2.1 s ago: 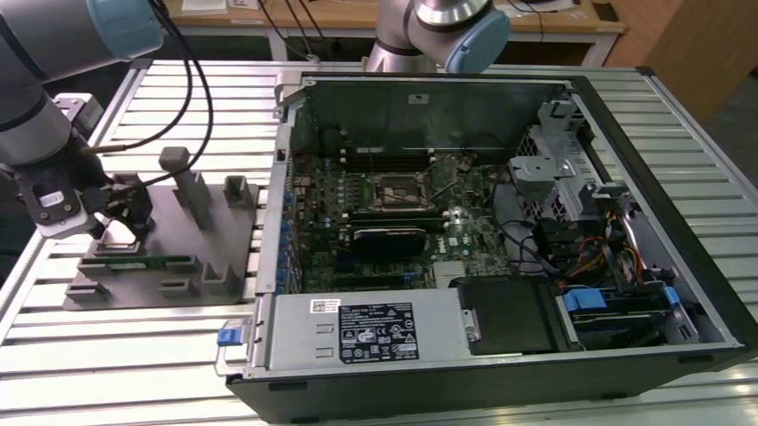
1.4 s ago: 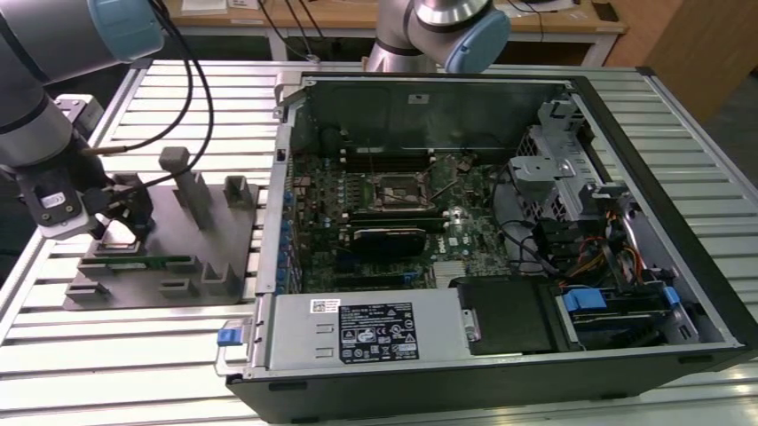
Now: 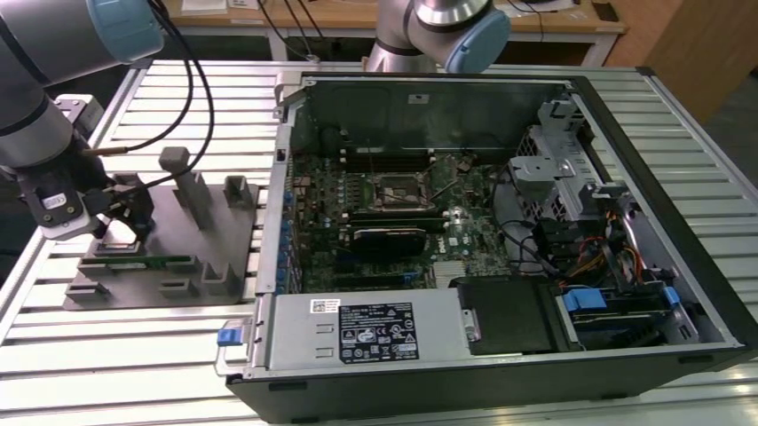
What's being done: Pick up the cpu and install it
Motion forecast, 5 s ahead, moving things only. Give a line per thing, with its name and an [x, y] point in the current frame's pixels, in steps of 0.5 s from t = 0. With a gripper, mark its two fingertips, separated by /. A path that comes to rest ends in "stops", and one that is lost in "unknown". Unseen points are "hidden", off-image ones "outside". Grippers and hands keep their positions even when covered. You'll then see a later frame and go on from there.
silver square CPU: [122, 233] [122, 233] [122, 233] [122, 233] [121, 232] [118, 230] [116, 228] [114, 226] [111, 223] [108, 220] [104, 217]
gripper: [145, 233]/[106, 232] [145, 233]/[107, 233] [143, 234]/[111, 233] [143, 234]/[111, 233] [142, 233]/[110, 232] [141, 231]/[108, 230] [139, 229]/[107, 229] [138, 227]/[105, 227] [135, 224]/[103, 224] [133, 221]/[100, 220] [130, 217]/[97, 217]

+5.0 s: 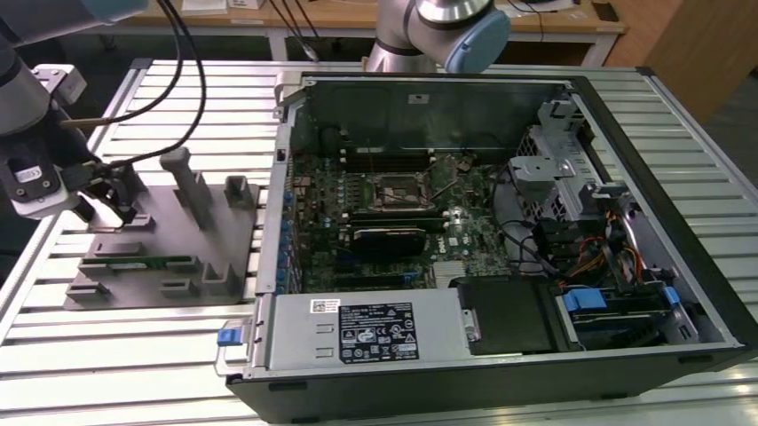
silver square CPU: [104, 217] [102, 213] [98, 209] [95, 205] [91, 199] [88, 195] [85, 191] [81, 186] [77, 182] [69, 173] [63, 167]
gripper: [130, 217]/[97, 217] [128, 214]/[94, 213] [125, 209]/[90, 209] [121, 205]/[86, 204] [118, 200]/[82, 199] [115, 196]/[79, 195] [111, 191]/[75, 190] [108, 186]/[71, 186] [105, 182]/[67, 181] [98, 172]/[60, 172] [94, 167]/[55, 166]

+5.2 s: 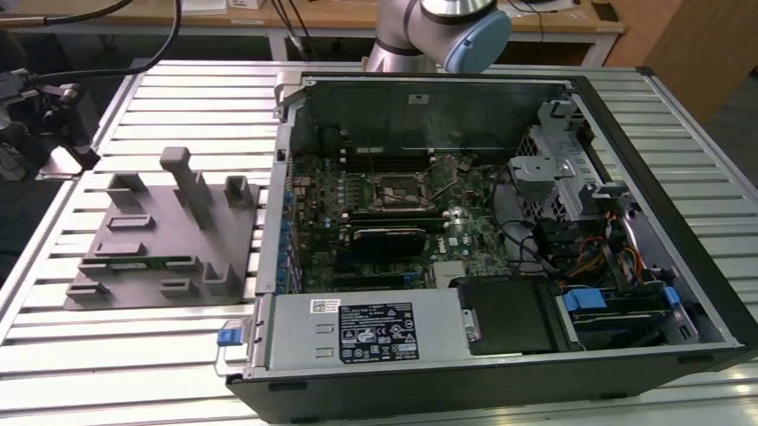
silver square CPU: [60, 164] [55, 158] [50, 151] [45, 146] [40, 140] [34, 133] [30, 128] [31, 126] stops
gripper: [92, 164]/[53, 164] [88, 158]/[48, 158] [84, 153]/[43, 152] [79, 146]/[37, 145] [75, 140]/[32, 139] [70, 134]/[27, 133] [65, 127]/[22, 127] [62, 123]/[18, 122] [62, 123]/[18, 122] [63, 122]/[19, 122] [70, 122]/[26, 122]

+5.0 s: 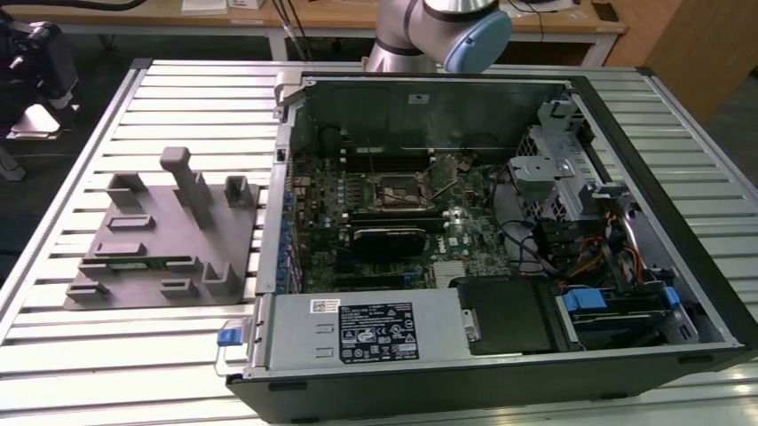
silver square CPU: [36, 123] [47, 123] [58, 122] [69, 122] [82, 122] [96, 122] [107, 122] [118, 122] [129, 122] [140, 122] [151, 122]
gripper: [70, 122]/[26, 122] [80, 122]/[36, 122] [91, 122]/[47, 122] [101, 122]/[58, 121] [112, 122]/[68, 121] [126, 122]/[83, 121] [137, 122]/[94, 121] [147, 122]/[103, 121] [157, 122]/[114, 121] [167, 122]/[124, 121] [179, 122]/[135, 121]

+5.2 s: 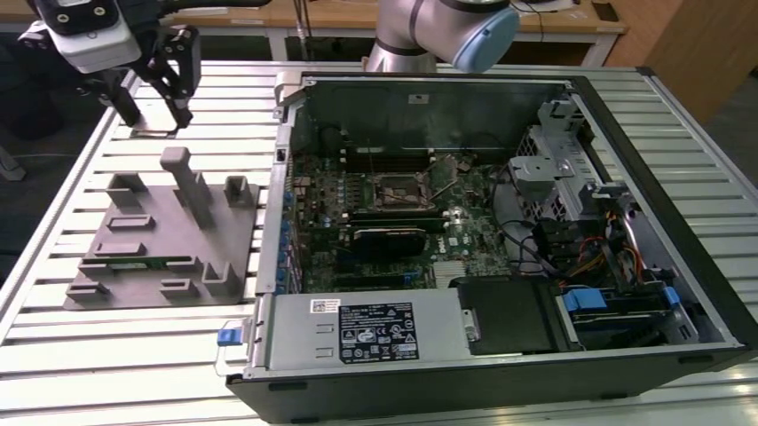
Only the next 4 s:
silver square CPU: [155, 122] [166, 122] [177, 122] [188, 122] [198, 122] [209, 122] [220, 122] [230, 122] [240, 122]
gripper: [183, 122]/[140, 121] [194, 122]/[151, 121] [205, 122]/[162, 121] [215, 122]/[173, 121] [226, 122]/[183, 121] [236, 122]/[193, 121] [245, 122]/[203, 121] [255, 122]/[213, 121] [267, 122]/[225, 121]

